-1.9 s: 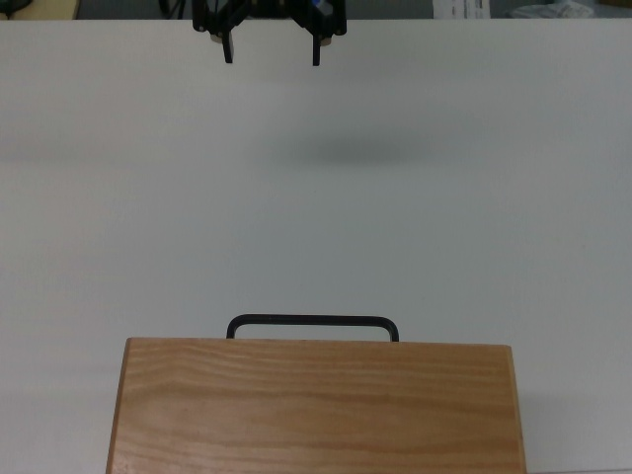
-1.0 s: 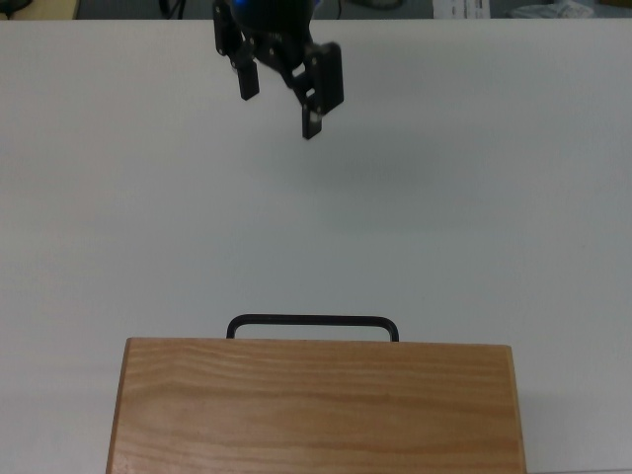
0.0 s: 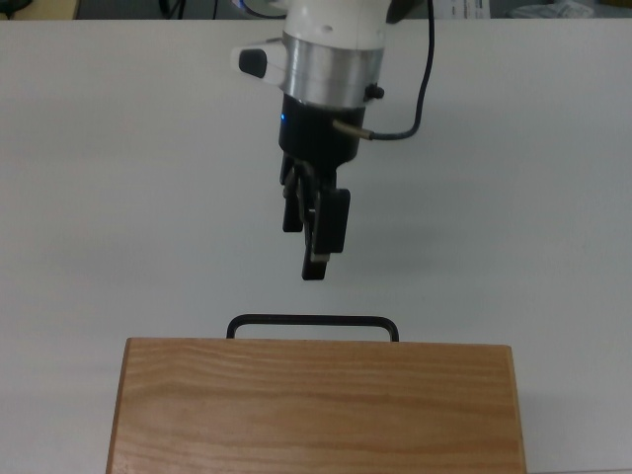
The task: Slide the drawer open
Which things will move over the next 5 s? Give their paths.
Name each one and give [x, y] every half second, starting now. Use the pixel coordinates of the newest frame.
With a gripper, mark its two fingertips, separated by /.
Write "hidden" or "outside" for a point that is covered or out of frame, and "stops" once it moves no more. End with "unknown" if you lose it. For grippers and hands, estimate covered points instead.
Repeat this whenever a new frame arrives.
wooden drawer with black handle: [317, 468] [317, 468] [317, 467] [317, 448] [316, 418] [315, 368] [316, 309] [318, 256] [322, 237] stops
gripper: [292, 232]/[310, 276] [297, 276]/[311, 319] [307, 308]/[315, 336] [312, 332]/[312, 335] [307, 311]/[307, 314] [300, 263]/[300, 265] [300, 206]/[300, 209] [300, 153]/[301, 155] [307, 136]/[307, 138] [317, 109]/[321, 122] [305, 81]/[321, 108]

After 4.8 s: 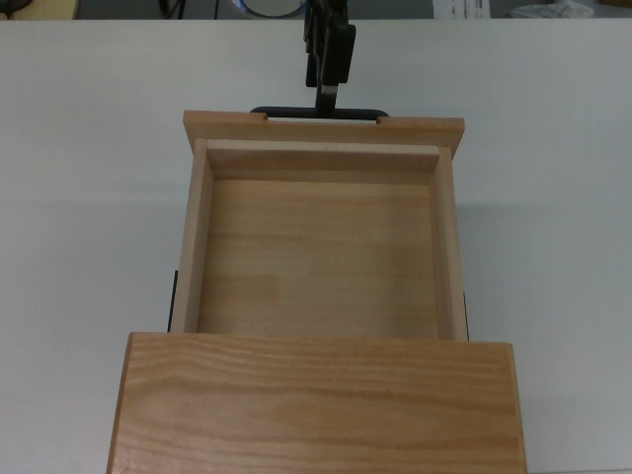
gripper: [316, 89]/[325, 112] [292, 43]/[334, 71] outside/[355, 11] outside outside outside outside/[341, 0] outside outside stops

